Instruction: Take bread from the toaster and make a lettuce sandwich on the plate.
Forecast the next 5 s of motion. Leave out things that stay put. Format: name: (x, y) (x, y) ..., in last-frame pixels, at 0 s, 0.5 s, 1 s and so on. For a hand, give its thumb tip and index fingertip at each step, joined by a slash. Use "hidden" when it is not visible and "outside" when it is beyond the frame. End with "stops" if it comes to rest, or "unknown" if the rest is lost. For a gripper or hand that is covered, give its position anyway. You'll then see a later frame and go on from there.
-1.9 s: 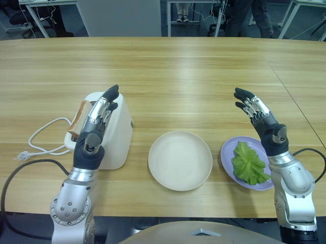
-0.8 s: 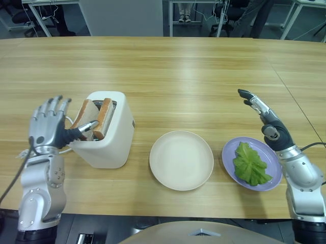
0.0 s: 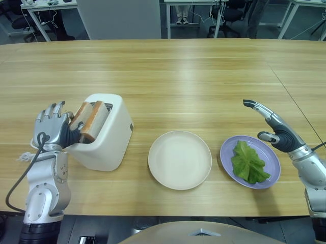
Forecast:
white bread slice: (82, 121) (84, 116) (77, 99) (114, 74) (160, 135) (182, 163) (185, 153) (186, 161) stops
green lettuce leaf: (250, 164) (251, 165) (252, 166) (254, 161) (250, 156) (241, 147) (221, 145) (202, 150) (192, 159) (190, 154) (191, 154)
left robot hand: (81, 124)/(71, 113) (84, 117)/(74, 110) (65, 93)/(55, 88) (98, 68)/(90, 59) (152, 124)/(148, 115) (179, 150)/(177, 142) (182, 143)/(179, 133) (181, 151)/(172, 130) (156, 132)/(141, 103) (119, 124)/(88, 88) (110, 128)/(82, 107)
right robot hand: (258, 135)/(243, 101) (247, 148)/(239, 119) (253, 167)/(247, 142) (257, 164)/(252, 148) (255, 158)/(251, 147) (248, 144)/(244, 136) (230, 143)/(225, 133) (212, 147)/(206, 138) (198, 157)/(191, 146) (192, 167)/(180, 137) (200, 168)/(184, 130)

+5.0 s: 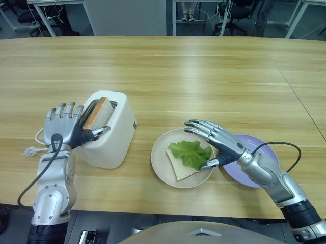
white bread slice: (99, 119) (100, 114) (95, 76) (168, 128) (190, 157) (189, 157) (189, 158) (187, 158) (184, 157) stops
left robot hand: (110, 128)/(82, 107) (102, 119)/(91, 107) (89, 79)/(71, 68) (164, 125)/(156, 110) (188, 148)/(183, 137) (185, 150)/(182, 138) (182, 151)/(180, 139) (176, 146)/(173, 132) (156, 121)/(142, 89) (149, 138)/(137, 110) (150, 184)/(149, 173)
right robot hand: (200, 168)/(184, 130) (207, 165)/(194, 128) (207, 169)/(194, 131) (218, 180)/(202, 127) (209, 215)/(185, 170) (205, 207)/(184, 169) (201, 199)/(184, 168) (197, 187)/(184, 163) (192, 159)/(186, 145) (193, 168)/(189, 160) (197, 202)/(192, 198)

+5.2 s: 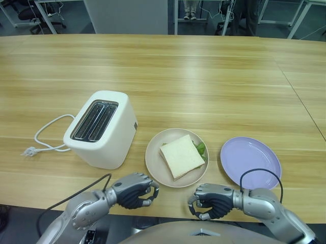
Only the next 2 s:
white bread slice: (181, 160) (183, 152) (185, 128) (187, 116) (188, 116)
white bread slice: (182, 157) (184, 149) (186, 125) (188, 114) (189, 114)
green lettuce leaf: (186, 153) (188, 146) (189, 123) (191, 112) (192, 112)
beige plate: (177, 158) (179, 150) (181, 127) (184, 115) (185, 115)
left robot hand: (150, 202)/(153, 198) (155, 186)/(157, 182) (164, 156)/(167, 152) (166, 144)/(168, 141) (115, 134)/(144, 91)
right robot hand: (199, 216)/(194, 213) (193, 201)/(188, 198) (190, 160)/(186, 155) (195, 148)/(193, 144) (244, 119)/(226, 96)

